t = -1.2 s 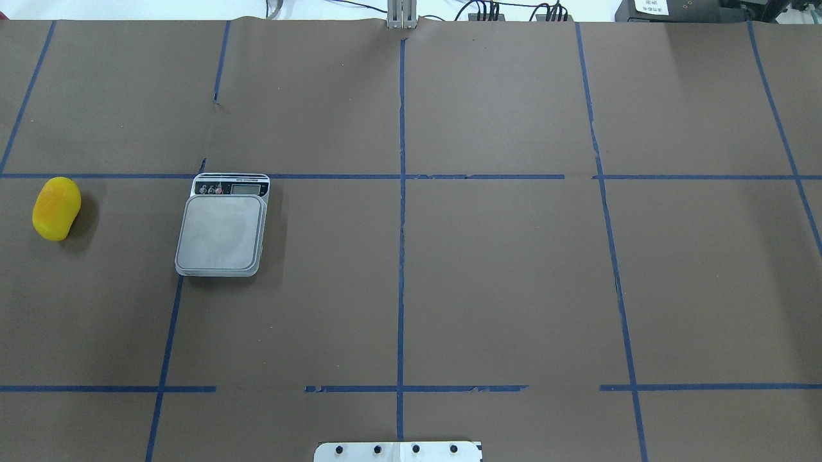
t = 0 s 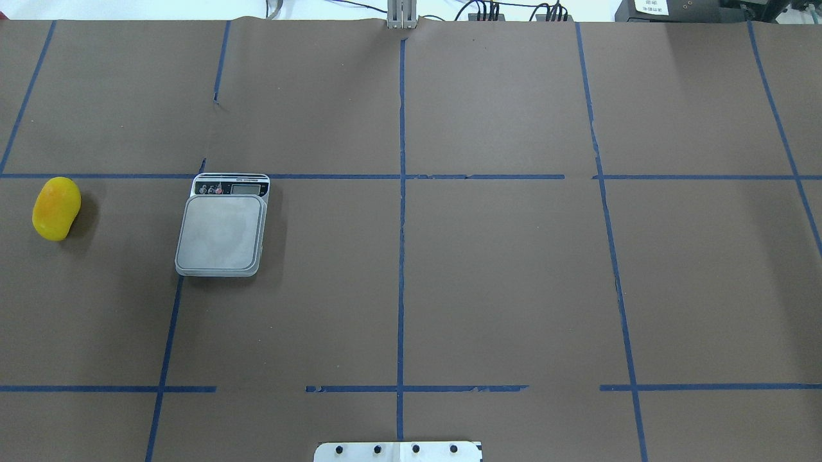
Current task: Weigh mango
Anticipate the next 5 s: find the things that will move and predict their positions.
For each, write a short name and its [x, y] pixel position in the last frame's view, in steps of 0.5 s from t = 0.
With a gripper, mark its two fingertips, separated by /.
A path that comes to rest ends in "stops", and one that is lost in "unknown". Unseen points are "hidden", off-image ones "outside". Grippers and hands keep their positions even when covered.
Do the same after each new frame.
yellow mango: [57, 208] [57, 208] [57, 208] [62, 204] [68, 195] [129, 194] [197, 205] [221, 213] stops
black robot gripper: outside outside [76, 211]/[75, 199] [80, 211]/[78, 199] [85, 207]/[83, 195] [146, 205]/[145, 193] [214, 213]/[213, 199] [208, 207]/[207, 193] [138, 178]/[136, 164] [68, 148]/[65, 134] outside

